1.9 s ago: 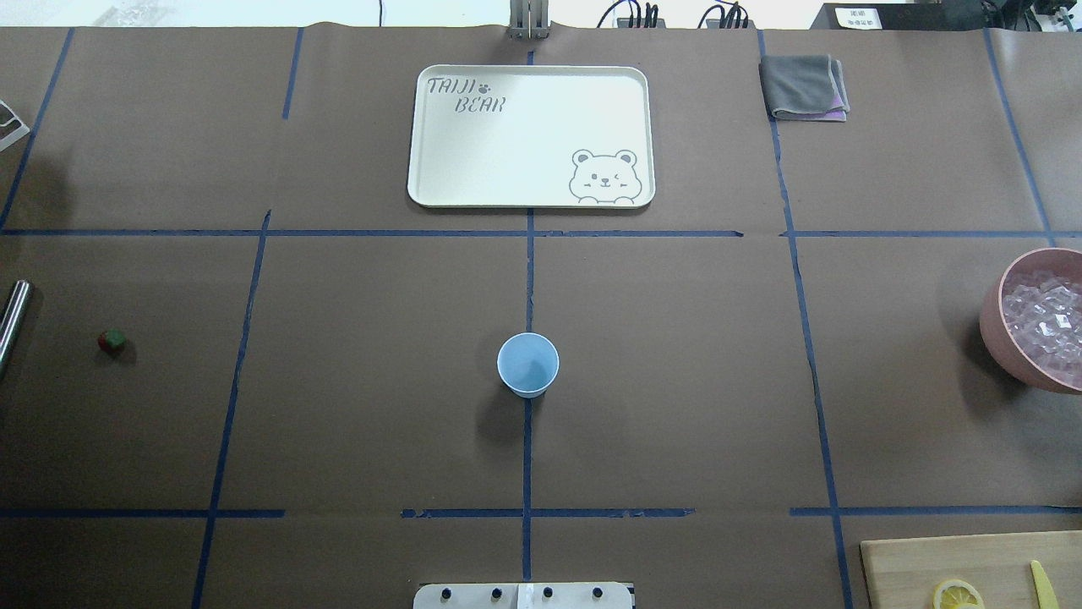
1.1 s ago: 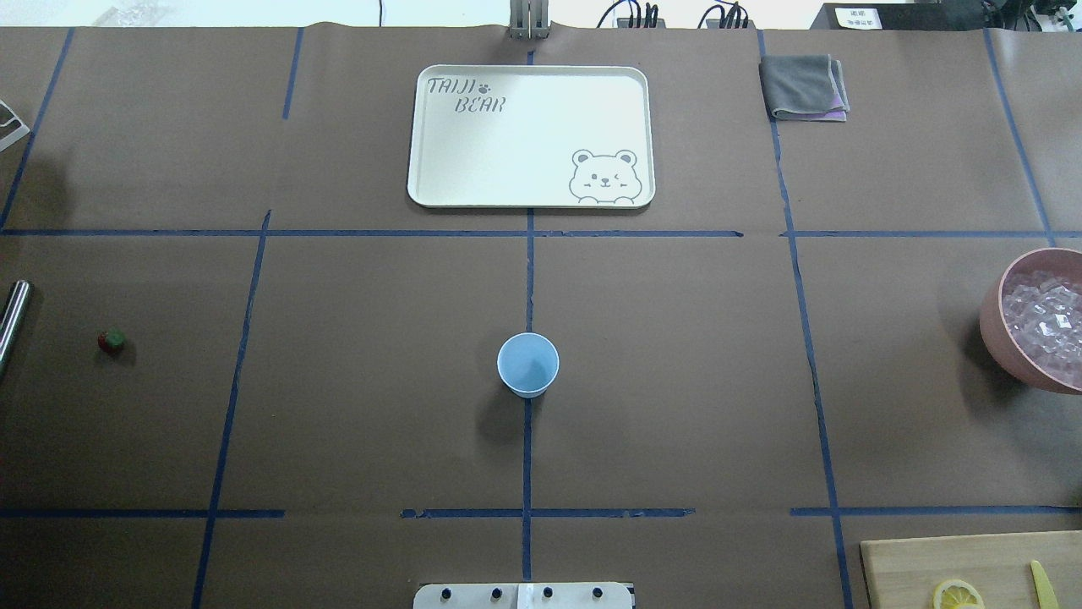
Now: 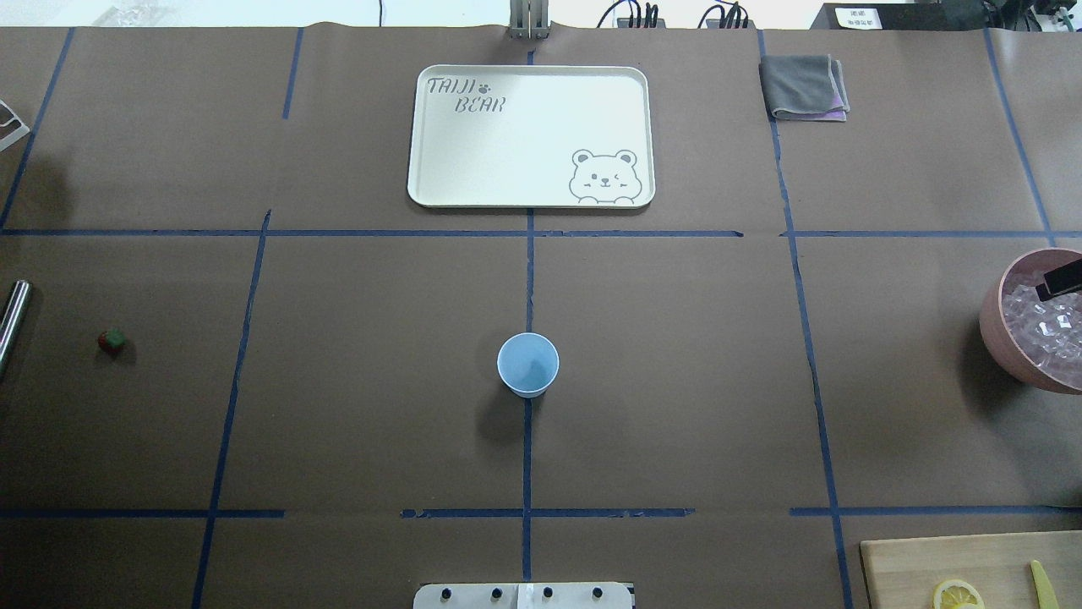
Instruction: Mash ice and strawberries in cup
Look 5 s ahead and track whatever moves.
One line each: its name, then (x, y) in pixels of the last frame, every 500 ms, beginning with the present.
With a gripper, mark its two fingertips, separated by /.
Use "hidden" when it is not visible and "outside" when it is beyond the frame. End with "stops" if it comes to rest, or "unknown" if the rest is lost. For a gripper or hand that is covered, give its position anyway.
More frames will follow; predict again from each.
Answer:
clear ice cube: (1052, 304) (1052, 304) (1054, 303) (1055, 299) (1050, 261) (1003, 224) (930, 210) (785, 236) (632, 297) (557, 337) hidden
robot's right gripper: (1036, 295)/outside (1027, 298)/outside (1032, 298)/(1066, 293) (1037, 293)/(1058, 290) (1033, 255)/(1054, 251) (966, 209)/(986, 203) (861, 207)/(881, 201) (738, 227)/(761, 222) (612, 293)/(637, 290) (537, 333)/(562, 332) (514, 344)/(538, 342)

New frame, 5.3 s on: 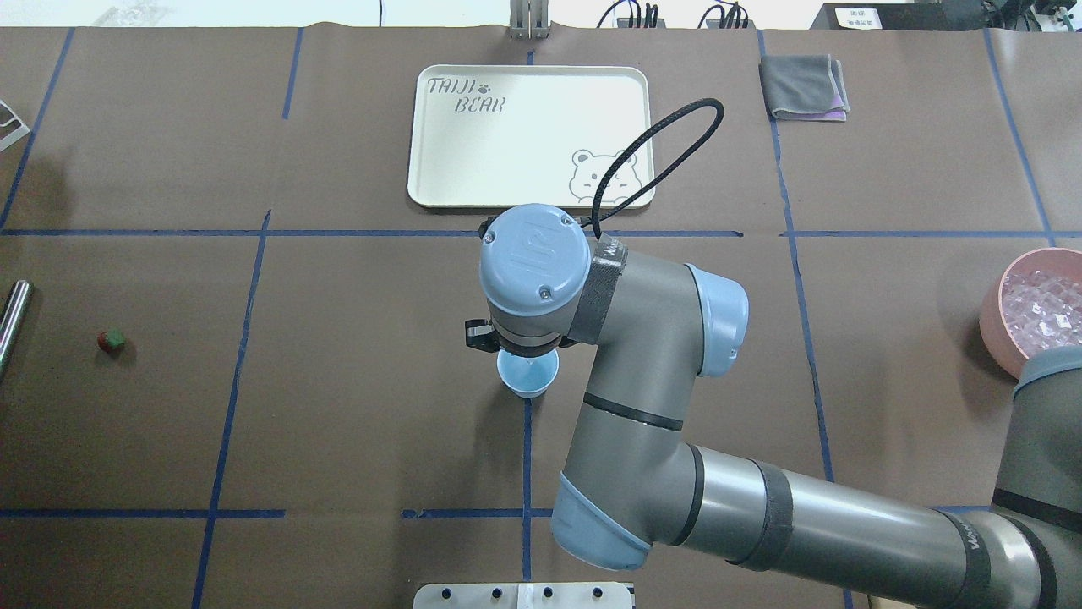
robot's right gripper: (513, 352)/(537, 350) (490, 356)/(557, 350) (525, 322)/(596, 317) (686, 291)/(754, 274) (888, 279)/(947, 249) (1002, 313)/(1051, 280) (1018, 331)/(1063, 300) (1022, 337)/(1065, 308) (1025, 342)/(1066, 314) (1026, 339)/(1054, 320) (1040, 325)/(1051, 318)

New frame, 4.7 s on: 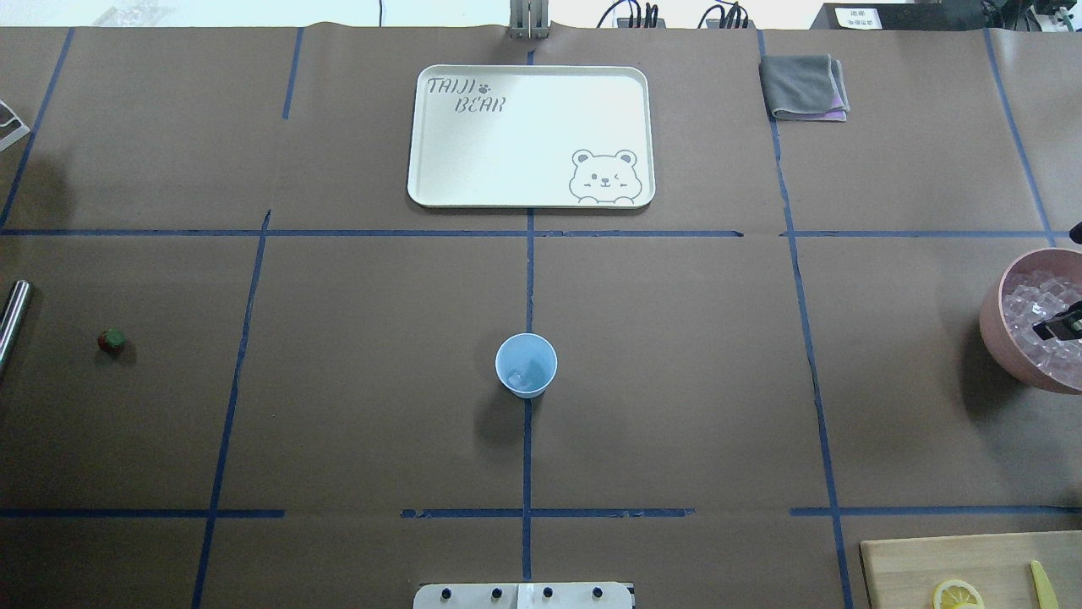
clear ice cube: (1050, 343) (1049, 323) (1004, 251) (870, 237) (698, 278) (602, 315) hidden hidden (531, 372) stops
robot's right gripper: (1033, 333)/(1044, 326) (1050, 312)/(1061, 305) (1008, 246)/(1023, 242) (819, 237)/(836, 237) (650, 289)/(668, 290) (535, 339)/(553, 341) (522, 359)/(540, 362) (496, 355)/(555, 363) (501, 340)/(573, 348) (624, 294)/(696, 291) (817, 265)/(884, 248)

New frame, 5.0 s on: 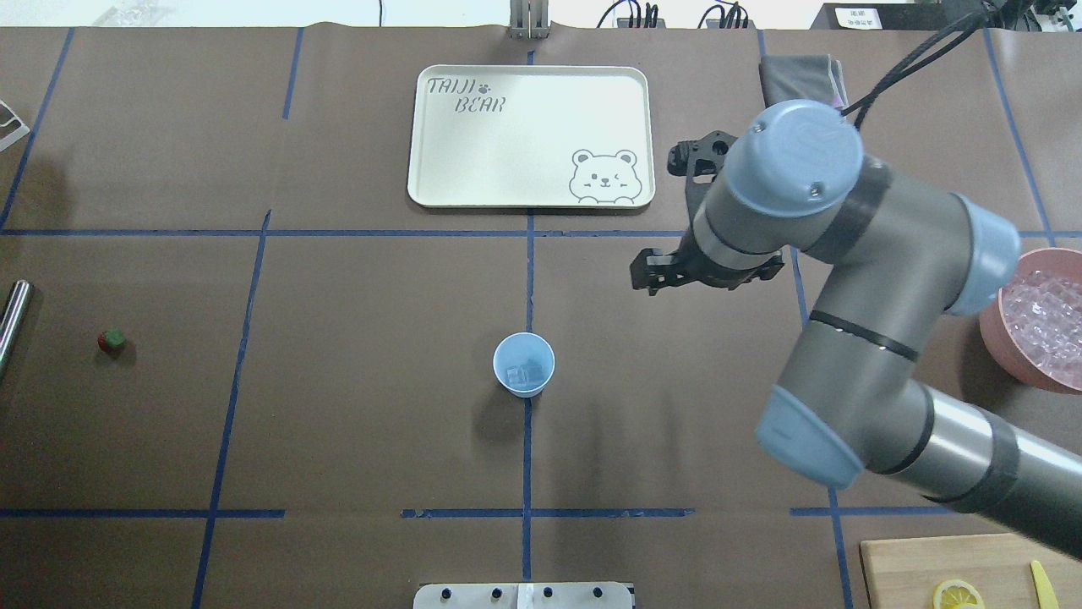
clear ice cube: (1075, 352) (1075, 352) (1075, 352) (1075, 352) (1075, 352) (1075, 352) (1075, 352) hidden (1074, 293) (970, 259) (835, 272)
robot's right gripper: (813, 265)/(881, 248) (982, 285)/(1042, 259) (1037, 314)/outside (1055, 336)/outside (1064, 345)/outside (1064, 346)/outside (1065, 347)/outside (1071, 337)/outside (1054, 292)/(1070, 284) (946, 253)/(964, 248) (777, 278)/(796, 275)

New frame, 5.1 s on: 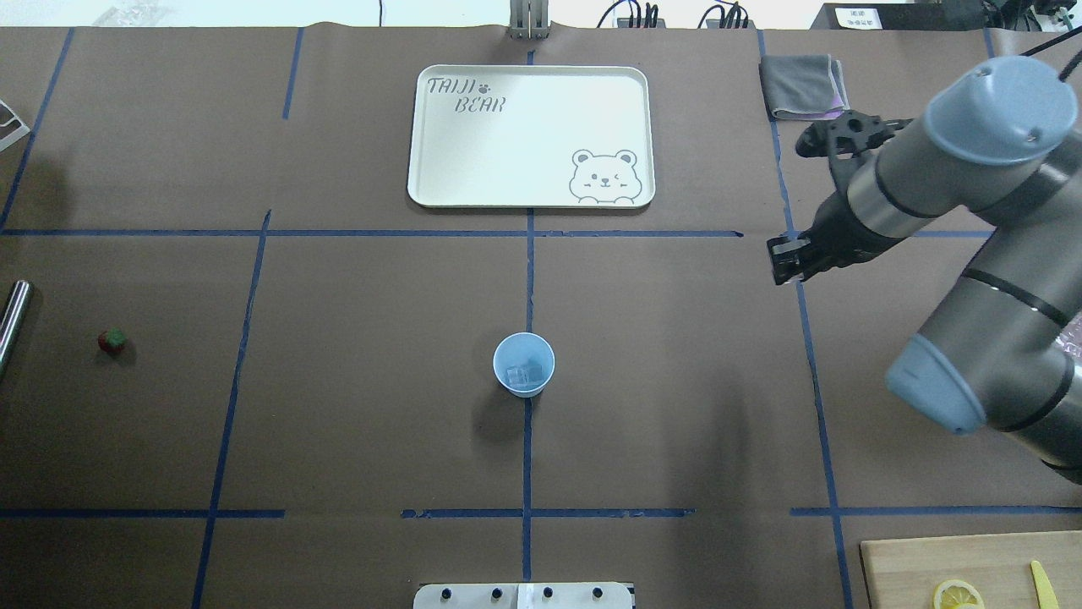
clear ice cube: (798, 277) (625, 320) (534, 353) (531, 363) (527, 374) stops
robot's right gripper: (737, 285)/(756, 283) (605, 320)/(626, 320) (518, 350)/(539, 351) (510, 364)/(531, 364) (490, 370)/(550, 370) (493, 343)/(563, 344) (537, 273)/(607, 276) (669, 203)/(738, 200) (864, 190)/(927, 172) outside outside

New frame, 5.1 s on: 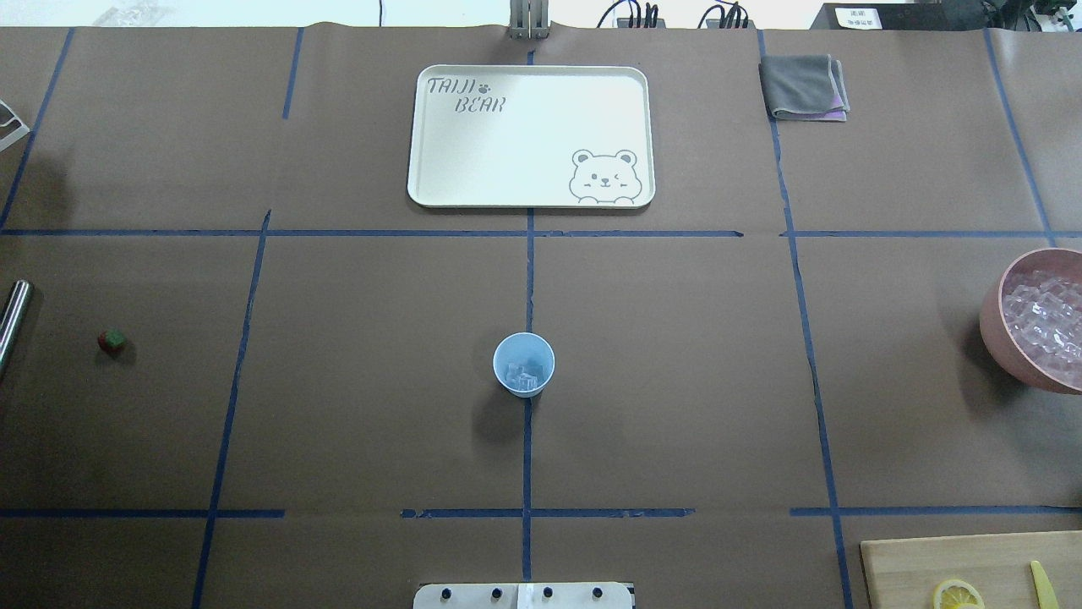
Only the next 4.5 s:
strawberry: (112, 342) (112, 342) (112, 342) (112, 342) (112, 342) (112, 342) (120, 335) (133, 327) (214, 285) (336, 301)
robot's left gripper: outside outside (12, 267)/(75, 274) (59, 309)/(120, 314) (74, 333)/(135, 338) (81, 341)/(137, 347) (101, 346)/(127, 349) (124, 332)/(146, 335) (206, 288)/(229, 290) (328, 300)/(354, 298)

